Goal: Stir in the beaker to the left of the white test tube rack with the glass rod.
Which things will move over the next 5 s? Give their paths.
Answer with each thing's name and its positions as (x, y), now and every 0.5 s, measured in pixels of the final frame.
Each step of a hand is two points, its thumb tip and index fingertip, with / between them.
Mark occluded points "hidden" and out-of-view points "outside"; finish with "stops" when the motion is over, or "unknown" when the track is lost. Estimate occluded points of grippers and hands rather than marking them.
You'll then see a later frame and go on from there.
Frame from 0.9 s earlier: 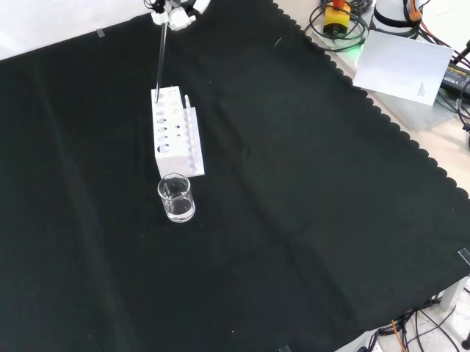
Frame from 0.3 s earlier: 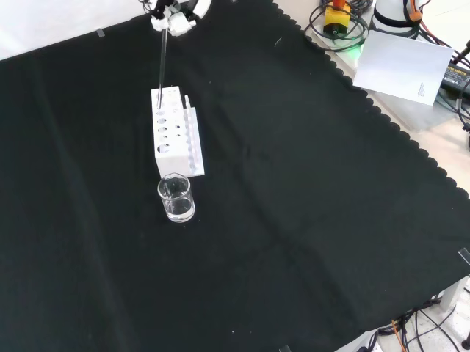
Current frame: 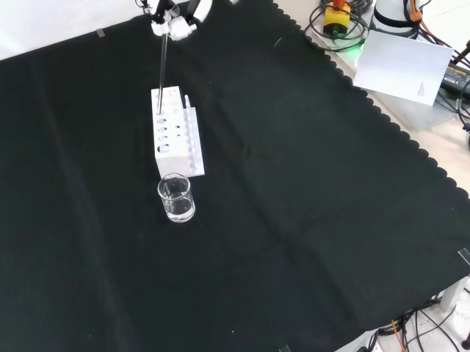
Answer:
glass rod: (162, 69) (167, 87) (167, 99) (173, 122) (176, 135) (172, 147) (173, 163) (174, 170) (169, 169) (174, 167) (182, 175)
five-fingered robot hand: (174, 32)/(161, 29) (180, 49)/(166, 46) (179, 59)/(166, 57) (183, 82)/(169, 82) (186, 95)/(173, 95) (180, 108)/(167, 110) (180, 127)/(167, 131) (180, 135)/(168, 139) (174, 133)/(162, 138) (181, 132)/(169, 135) (189, 139)/(177, 143)

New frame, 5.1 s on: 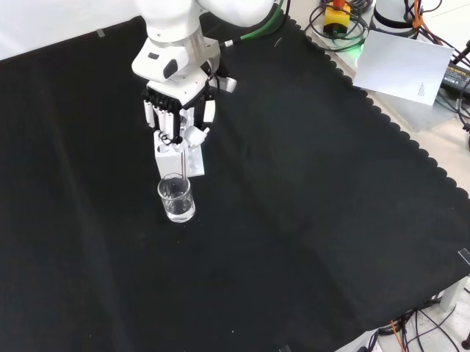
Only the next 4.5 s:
glass rod: (184, 177) (170, 177) (171, 170) (173, 164) (173, 175) (164, 165) (173, 161) (172, 167) (167, 166) (168, 157)
five-fingered robot hand: (190, 141)/(178, 145) (175, 142)/(163, 147) (178, 135)/(165, 139) (181, 127)/(167, 131) (179, 138)/(167, 143) (170, 130)/(157, 133) (180, 125)/(167, 129) (179, 132)/(167, 136) (173, 130)/(161, 134) (175, 121)/(162, 125)

